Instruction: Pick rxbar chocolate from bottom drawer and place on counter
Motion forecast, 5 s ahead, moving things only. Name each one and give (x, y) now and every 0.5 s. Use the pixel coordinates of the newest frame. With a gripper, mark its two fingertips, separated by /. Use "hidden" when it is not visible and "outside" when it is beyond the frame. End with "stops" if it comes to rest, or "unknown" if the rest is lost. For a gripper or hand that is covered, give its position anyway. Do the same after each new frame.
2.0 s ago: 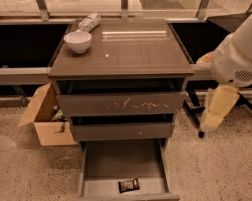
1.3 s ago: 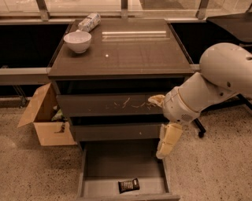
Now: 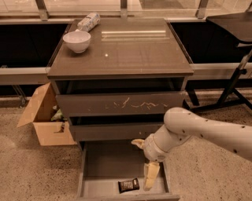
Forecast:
robot gripper with yellow fingers: (132, 142)/(146, 189) (128, 154)/(141, 196) (129, 155)/(139, 196) (130, 157)/(141, 194) (130, 158)/(141, 193) (129, 158)/(139, 191) (128, 157)/(137, 189) (127, 158)/(135, 189) (126, 158)/(132, 188) (124, 161)/(130, 192) (123, 162)/(128, 192)

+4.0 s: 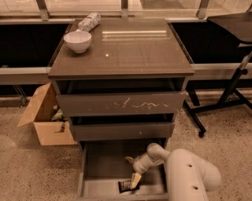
black rxbar chocolate bar: (129, 186) (129, 186) (129, 186) (128, 184) (128, 178) (128, 175) (133, 173) (138, 170) (139, 169) (138, 168) (133, 170)
robot gripper with yellow fingers: (126, 158)/(132, 188) (124, 161)/(130, 192) (123, 162)/(128, 192) (123, 162)/(127, 190) (122, 165)/(124, 183) (121, 168)/(123, 180) (126, 167)/(127, 178) (130, 164)/(132, 175) (131, 163)/(133, 174) (130, 163)/(133, 174) (125, 164)/(128, 176)

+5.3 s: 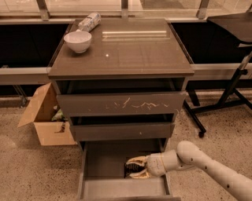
black rxbar chocolate bar: (135, 169) (135, 160) (135, 146) (132, 135) (132, 133) (143, 107) (154, 80) (158, 73) (158, 68) (155, 54) (156, 46)
robot gripper with yellow fingers: (126, 163)/(130, 175) (126, 154)/(130, 167) (126, 140)/(130, 153) (123, 129)/(127, 142) (124, 125)/(128, 139) (136, 98)/(140, 114) (149, 71)/(152, 89) (154, 64)/(155, 82) (154, 59)/(155, 78) (152, 45)/(152, 64) (153, 36)/(153, 54)

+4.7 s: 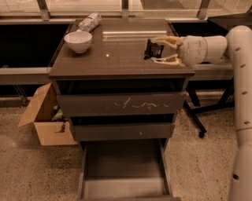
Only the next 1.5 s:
black rxbar chocolate bar: (154, 50) (157, 44) (160, 39) (159, 58)
robot gripper with yellow fingers: (151, 40)/(152, 59) (153, 34)/(153, 52) (156, 28)/(155, 45) (162, 32)/(162, 57)

